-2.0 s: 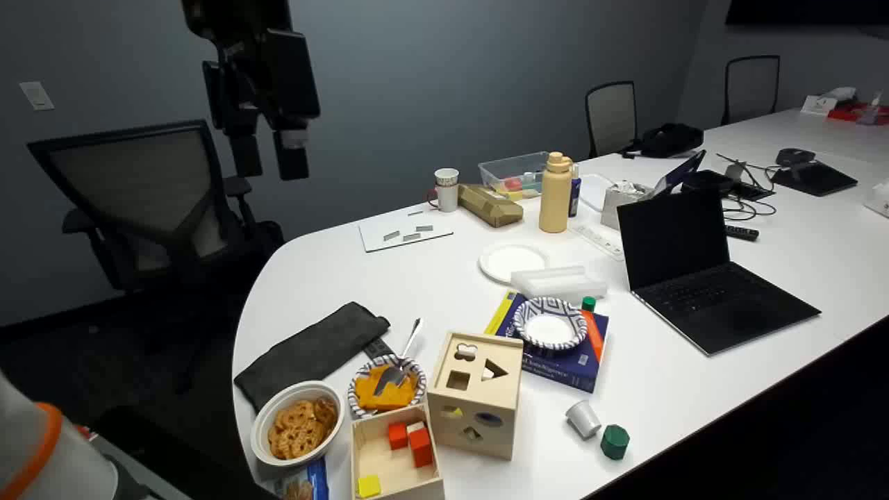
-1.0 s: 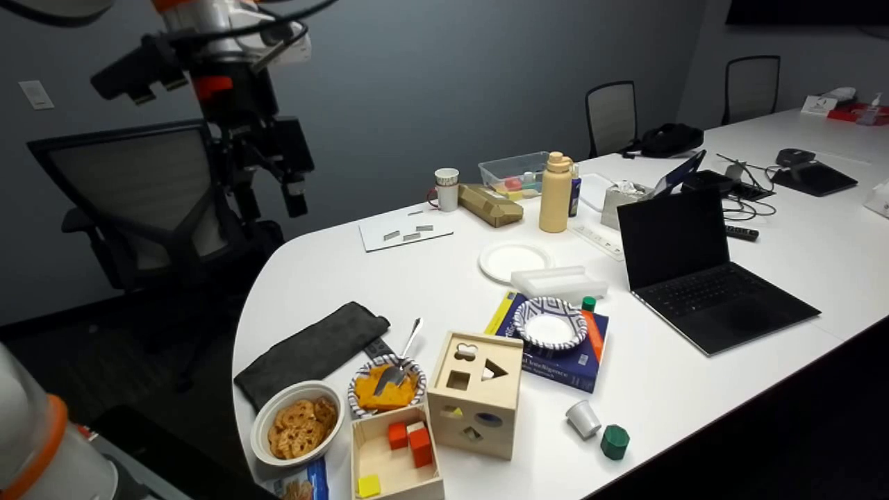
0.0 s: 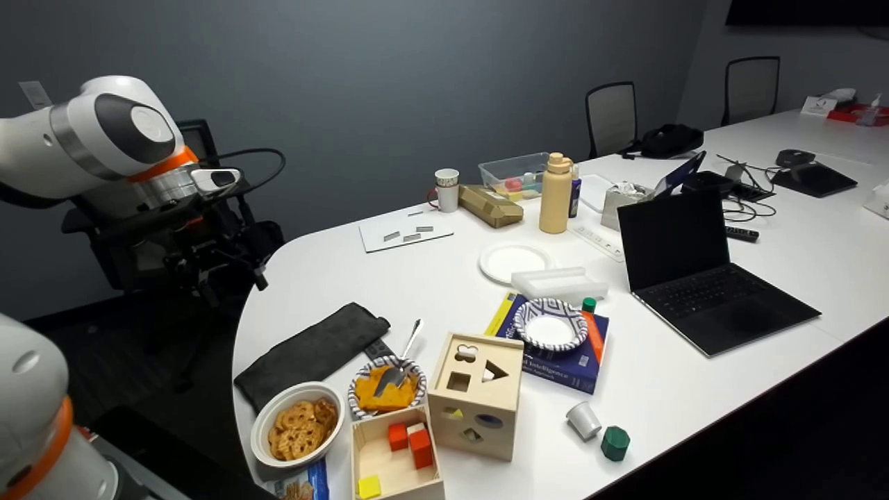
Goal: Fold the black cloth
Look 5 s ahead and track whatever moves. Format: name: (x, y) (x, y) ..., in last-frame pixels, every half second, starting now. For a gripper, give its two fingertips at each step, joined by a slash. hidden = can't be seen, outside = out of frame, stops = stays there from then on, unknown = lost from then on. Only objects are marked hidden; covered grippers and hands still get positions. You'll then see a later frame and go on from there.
black cloth: (311, 356) (311, 356) (311, 356) (311, 356) (311, 356) (310, 356) (308, 357) (304, 359) (297, 360) (290, 359) (284, 359)
gripper: (264, 287)/(218, 304) (266, 285)/(220, 301) (260, 295)/(214, 314) (241, 325)/(195, 345) (251, 353)/(205, 380) (270, 369)/(227, 398) (273, 382)/(234, 408) (256, 398)/(240, 409) (248, 394)/(248, 394) (227, 383)/(227, 384) (226, 363)/(226, 363)

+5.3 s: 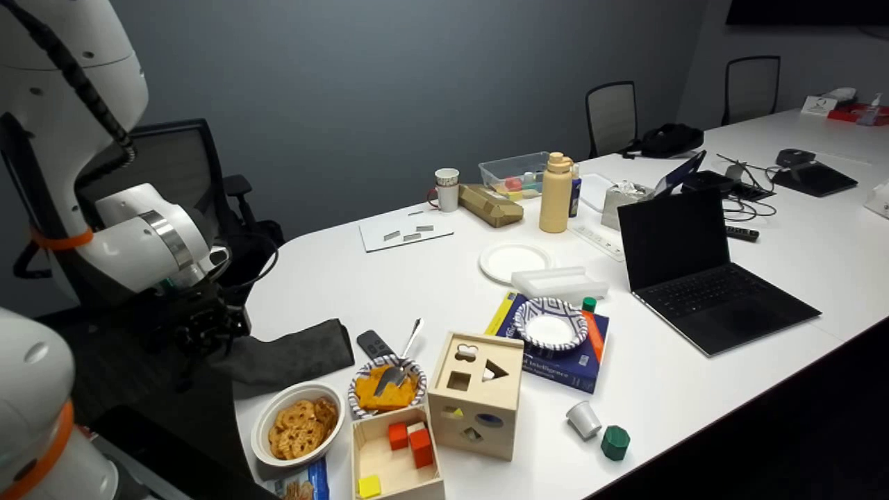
black cloth: (281, 358) (289, 355) (299, 352) (306, 351) (310, 351) stops
gripper: (231, 352)/(231, 352) (253, 343)/(253, 343) (282, 341)/(282, 341) (295, 338)/(294, 338) (310, 336)/(310, 336) (328, 335)/(327, 335) (338, 347)/(338, 348) (352, 338)/(330, 350) (350, 325)/(314, 344) (354, 322)/(320, 340) (359, 319)/(325, 335)

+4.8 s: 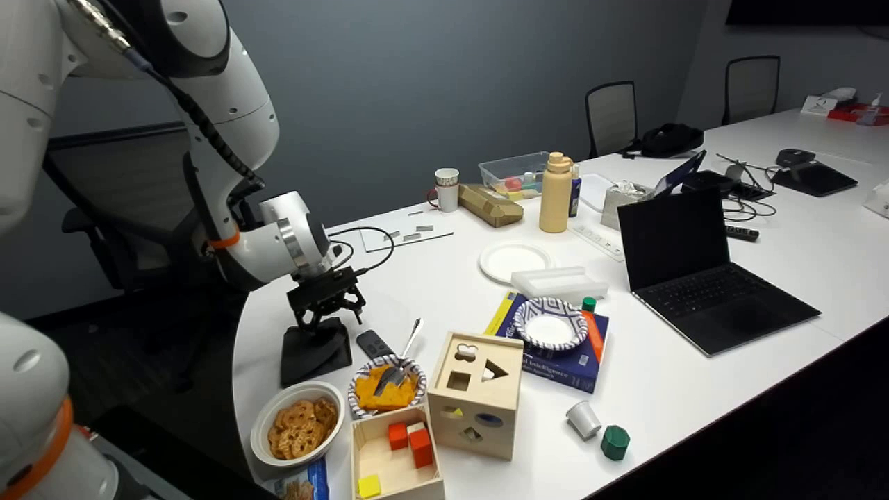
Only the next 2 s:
gripper: (359, 322)/(324, 339) (362, 313)/(327, 327) (367, 308)/(332, 319) (372, 303)/(338, 313) (384, 297)/(350, 306)

